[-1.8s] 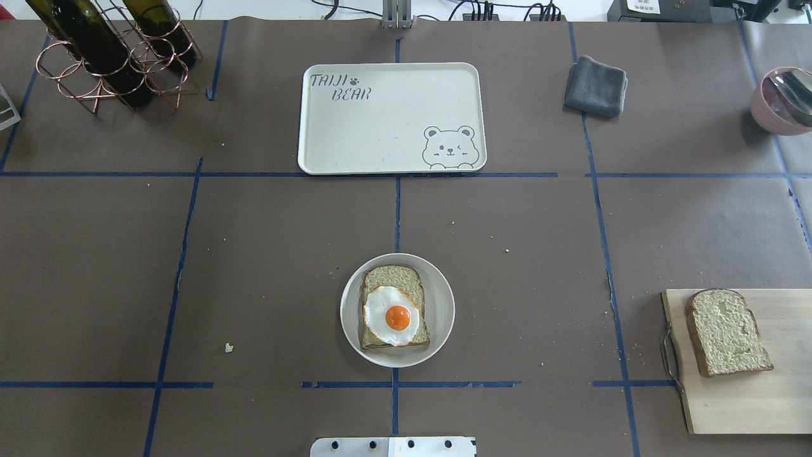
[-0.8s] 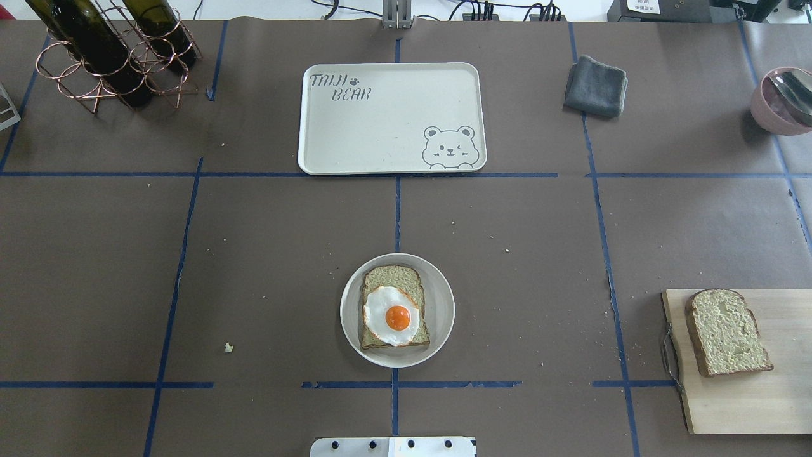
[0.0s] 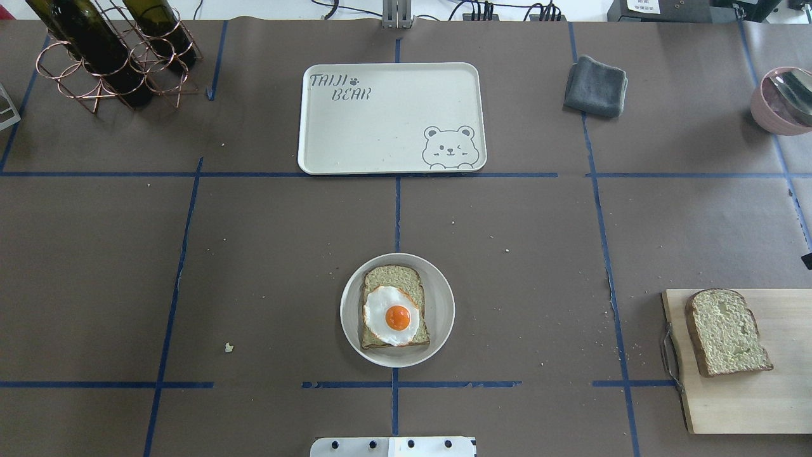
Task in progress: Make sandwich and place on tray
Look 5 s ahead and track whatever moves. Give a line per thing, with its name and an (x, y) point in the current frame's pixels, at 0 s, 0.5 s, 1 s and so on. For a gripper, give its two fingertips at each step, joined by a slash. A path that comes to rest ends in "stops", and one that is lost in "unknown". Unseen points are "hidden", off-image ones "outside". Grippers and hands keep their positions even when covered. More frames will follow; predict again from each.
plain bread slice: (728, 333) (728, 333) (728, 333) (728, 333) (728, 333) (728, 333) (728, 333) (728, 333) (730, 333) (724, 330) (706, 315)
robot's right gripper: (800, 269)/outside (770, 299)/(810, 290) (758, 315)/(798, 305) (736, 329)/(774, 325) (738, 332)/(770, 331) (741, 332)/(767, 332) (744, 333)/(765, 333) (753, 334)/(759, 334) (755, 333)/(758, 332) (753, 327)/(755, 326) (716, 299)/(718, 299)

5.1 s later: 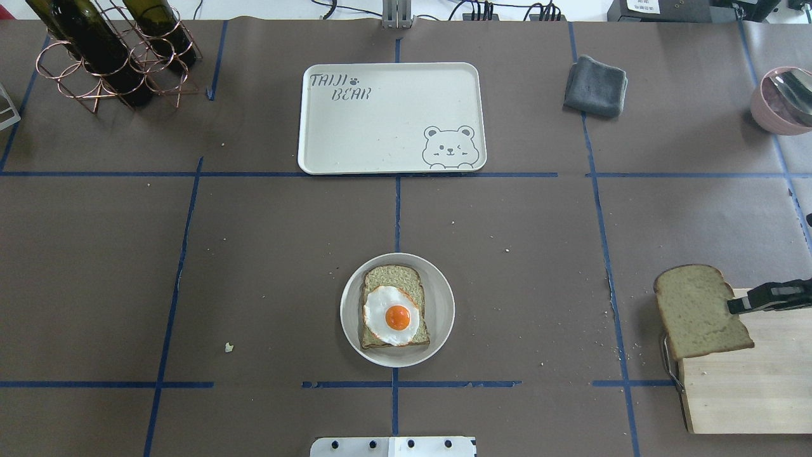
plain bread slice: (702, 311) (496, 279) (419, 301) (394, 307) stops
robot's left gripper: outside outside outside outside outside outside outside outside outside (90, 229)/(127, 232) (261, 291)/(294, 284)
robot's right gripper: (688, 285)/(690, 286) (518, 280)/(520, 281) (435, 303)/(437, 304) (417, 307)/(420, 308) (416, 308)/(419, 308) (419, 308)/(422, 308) (414, 306)/(428, 311) (413, 294)/(450, 307) (512, 271)/(549, 289) (572, 253)/(608, 275) (581, 252)/(616, 275)

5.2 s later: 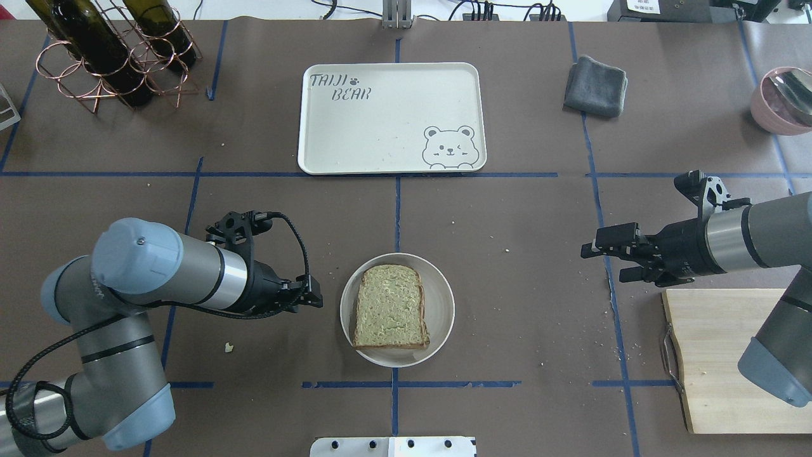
plain bread slice: (388, 307) (388, 307) (388, 307) (388, 307) (388, 307) (389, 307) (396, 305) (403, 300) (414, 233) (419, 160) (410, 124)
round white plate: (397, 310) (397, 310) (397, 310) (397, 310) (397, 310) (398, 310) (403, 308) (408, 302) (418, 235) (419, 162) (409, 127)
bread slice with egg topping: (395, 307) (395, 307) (395, 307) (395, 307) (395, 307) (395, 307) (399, 306) (406, 301) (417, 235) (420, 163) (411, 127)
robot's left gripper: (295, 308)/(319, 302) (316, 313)/(336, 308) (327, 318)/(344, 314) (333, 319)/(348, 316) (338, 318)/(350, 316) (345, 318)/(352, 316) (350, 319)/(354, 318) (359, 315)/(361, 314) (373, 262)/(375, 261) (384, 175)/(386, 173) (378, 159)/(379, 157)
robot's right gripper: (584, 253)/(619, 275) (609, 249)/(646, 268) (648, 258)/(687, 266) (681, 257)/(723, 254) (711, 247)/(753, 241) (713, 247)/(755, 241) (713, 248)/(755, 242) (713, 248)/(755, 242) (717, 248)/(759, 242) (726, 249)/(768, 243) (730, 250)/(772, 245)

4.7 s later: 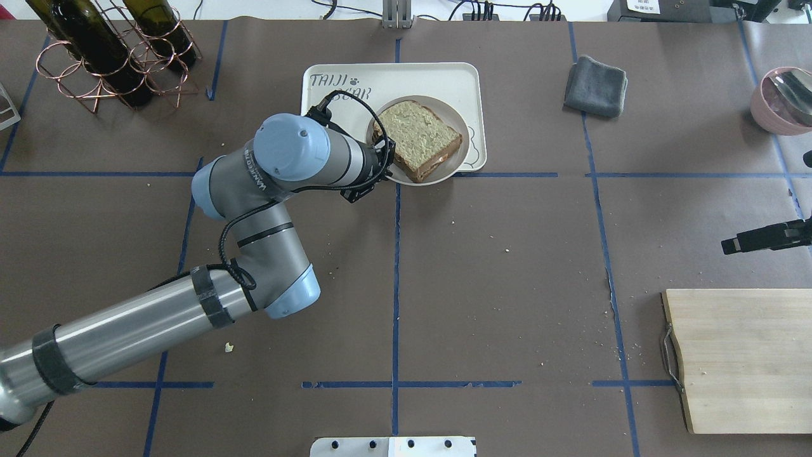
plain bread slice: (419, 138) (407, 119) stops
round white plate: (417, 141) (406, 121) stops
bread slice with egg topping: (420, 141) (409, 121) stops
robot's left gripper: (380, 163)/(382, 161) (378, 158)/(379, 156) (378, 152)/(384, 143) (356, 163)/(368, 147) (270, 201)/(285, 190) (64, 201)/(84, 202) outside outside outside outside outside
robot's right gripper: (729, 250)/(771, 245) (730, 250)/(772, 245) (730, 250)/(772, 245) (731, 249)/(773, 244) (742, 244)/(786, 242) (787, 252)/outside outside outside outside outside outside

